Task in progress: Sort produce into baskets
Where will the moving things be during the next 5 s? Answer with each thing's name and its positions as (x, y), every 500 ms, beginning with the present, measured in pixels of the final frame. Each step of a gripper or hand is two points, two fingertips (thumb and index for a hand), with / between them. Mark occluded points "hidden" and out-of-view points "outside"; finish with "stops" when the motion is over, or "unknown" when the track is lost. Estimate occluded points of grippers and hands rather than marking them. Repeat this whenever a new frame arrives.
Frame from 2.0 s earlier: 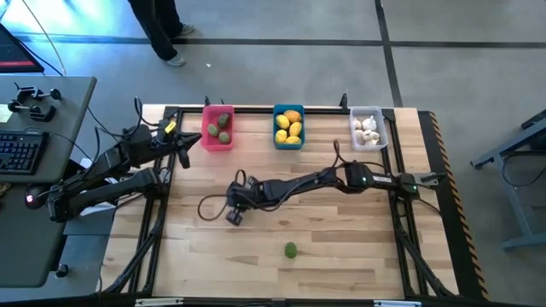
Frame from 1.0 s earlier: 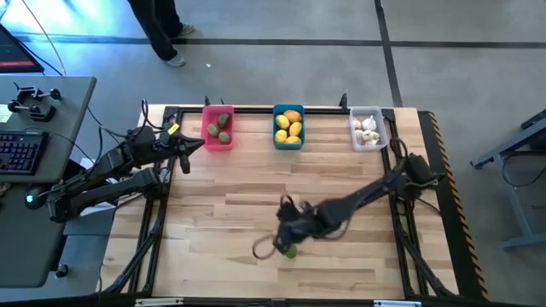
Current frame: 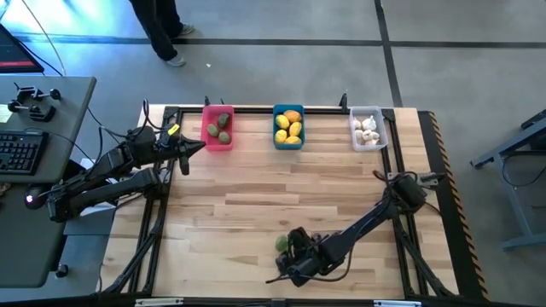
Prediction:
green avocado: (282, 244) (280, 244) (277, 245) (271, 242) (254, 222) (240, 195) (231, 160) (224, 143) (221, 135) (222, 133) (223, 130)
robot's right gripper: (281, 255)/(293, 247) (274, 243)/(286, 234) (274, 246)/(283, 232) (273, 248)/(278, 240) (256, 238)/(261, 230) (237, 196)/(241, 189) (229, 159)/(233, 152) (217, 142)/(222, 135) (218, 138)/(223, 132) (218, 141)/(226, 133) (225, 131)/(226, 131)

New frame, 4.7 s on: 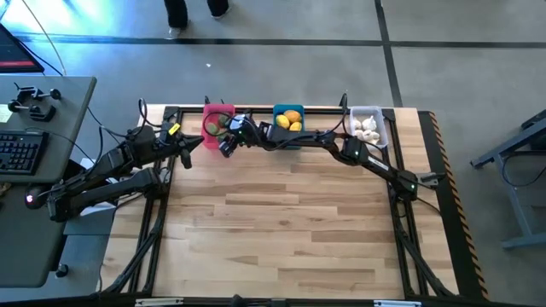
robot's left gripper: (204, 138)/(204, 138) (204, 139)/(204, 139) (204, 140)/(204, 140) (211, 139)/(211, 139) (228, 133)/(228, 133) (230, 138)/(230, 138) (224, 139)/(224, 139) (216, 136)/(216, 136) (215, 137)/(215, 137) stops
robot's right gripper: (221, 137)/(228, 131) (226, 128)/(226, 128) (222, 142)/(222, 142) (249, 145)/(249, 145) (304, 157)/(304, 157) (330, 158)/(330, 158) (341, 156)/(341, 156) (346, 148)/(346, 148) (351, 140)/(351, 140) stops

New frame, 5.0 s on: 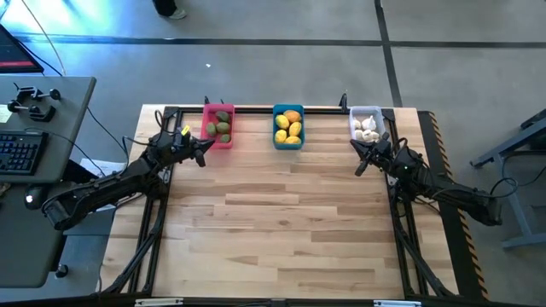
human hand: outside (12, 216)/(21, 203) (16, 202)/(25, 187) stops

